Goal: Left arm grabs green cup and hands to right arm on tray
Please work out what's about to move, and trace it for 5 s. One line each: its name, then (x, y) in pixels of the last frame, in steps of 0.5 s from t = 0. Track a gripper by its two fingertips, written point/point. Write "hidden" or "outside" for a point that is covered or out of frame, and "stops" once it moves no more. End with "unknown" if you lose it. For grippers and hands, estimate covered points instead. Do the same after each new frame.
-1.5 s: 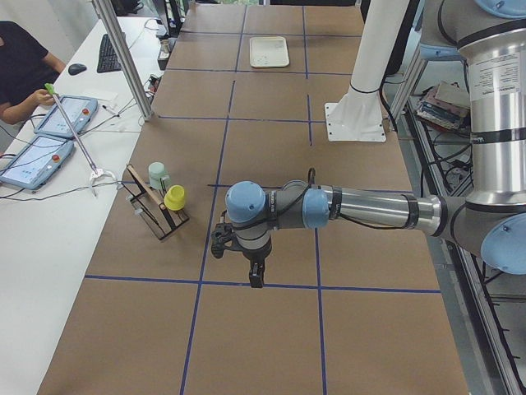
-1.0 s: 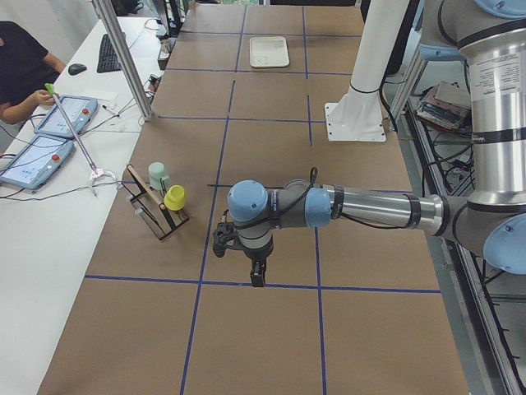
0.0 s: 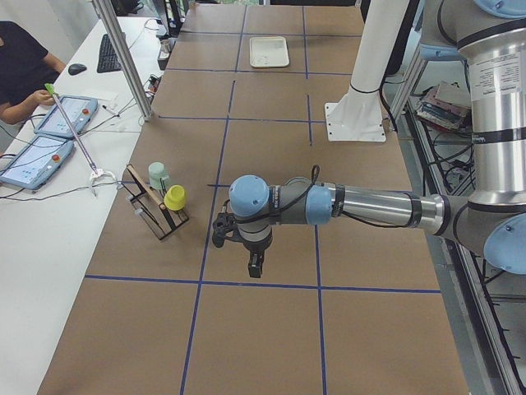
pale green cup: (159, 175) (159, 175) (159, 175) (159, 175) (159, 175) (159, 175) (161, 173) (177, 154) (193, 134) (205, 119) hidden
robot's left gripper: (258, 272)/(263, 243) (231, 231)/(236, 204) (189, 180)/(193, 159) (155, 166)/(161, 147) (150, 168)/(156, 150) (152, 174)/(157, 157) (155, 177)/(160, 161) (146, 169)/(151, 157) (162, 145)/(166, 132) (219, 114)/(217, 102) (251, 91)/(248, 78)
robot's right gripper: (279, 4)/outside (279, 5)/outside (279, 6)/(278, 2) (280, 7)/(278, 2) (280, 7)/(279, 4) (279, 7)/(277, 4) (279, 8)/(277, 5) (279, 8)/(277, 5) (275, 11)/(273, 8) (265, 23)/(263, 20) (264, 31)/(261, 29)

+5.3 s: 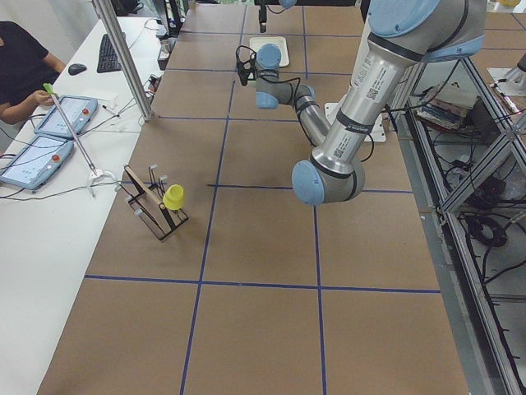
pale green cup: hidden hidden (277, 65) (280, 60) (284, 54) (288, 51) (292, 49) (296, 48) stops
robot's left gripper: (262, 85)/(258, 70) (270, 83)/(267, 68) (279, 78)/(276, 64) (286, 74)/(283, 60) (287, 67)/(284, 54) (292, 64)/(288, 51) (299, 62)/(295, 49) (299, 61)/(295, 49) (299, 60)/(295, 47) (299, 58)/(295, 46) (299, 60)/(293, 43)
robot's right gripper: (265, 33)/(263, 33) (271, 29)/(270, 36) (280, 23)/(279, 35) (286, 18)/(287, 36) (291, 21)/(292, 41) (291, 21)/(292, 41) (291, 21)/(292, 42) (295, 25)/(296, 45) (294, 26)/(296, 45) (295, 34)/(296, 42) (296, 38)/(296, 40)

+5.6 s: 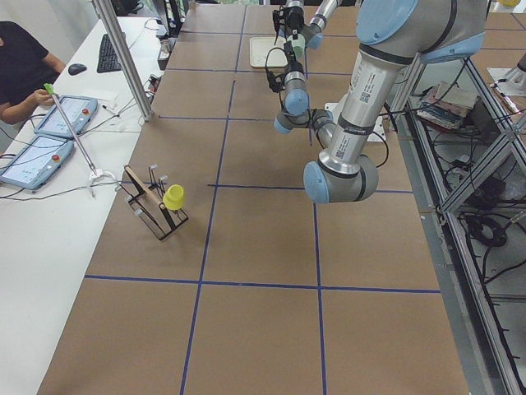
pale green cup: (297, 44) (279, 44) (261, 44) (256, 38) (260, 39) (265, 40) (266, 41) stops
robot's left gripper: (294, 61)/(288, 42) (269, 74)/(262, 55) (246, 97)/(240, 77) (234, 118)/(229, 98) (235, 125)/(231, 107) (236, 125)/(232, 107) (236, 125)/(233, 107) (236, 125)/(233, 107) (236, 125)/(233, 106) (230, 131)/(229, 113) (218, 163)/(225, 145)
robot's right gripper: (295, 39)/(295, 40) (279, 40)/(279, 40) (260, 41)/(260, 42) (254, 38)/(254, 38) (261, 40)/(261, 40) (266, 44)/(266, 44) (265, 45)/(265, 44) (267, 47)/(267, 47) (267, 48)/(267, 46) (266, 36)/(266, 28) (265, 15)/(264, 7)

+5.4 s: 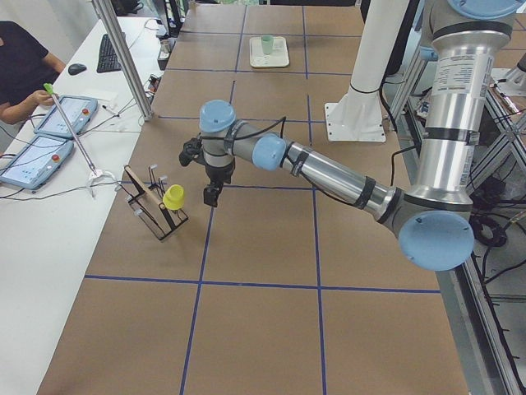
robot's left gripper: (214, 208)/(227, 187) (219, 258)/(232, 233) (229, 270)/(240, 243) (231, 277)/(240, 249) (230, 275)/(239, 247) (231, 274)/(241, 246) (235, 275)/(245, 247) (236, 273)/(245, 245) (238, 273)/(247, 246) (240, 276)/(248, 248) (241, 278)/(246, 250)

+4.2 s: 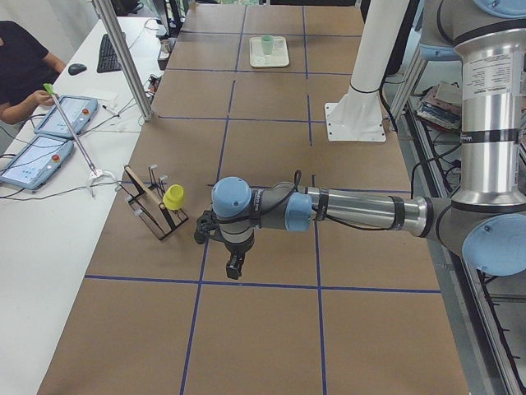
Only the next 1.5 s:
robot's left gripper: (238, 274)/(247, 246) (241, 276)/(247, 248) (245, 281)/(249, 252) (252, 276)/(256, 247)

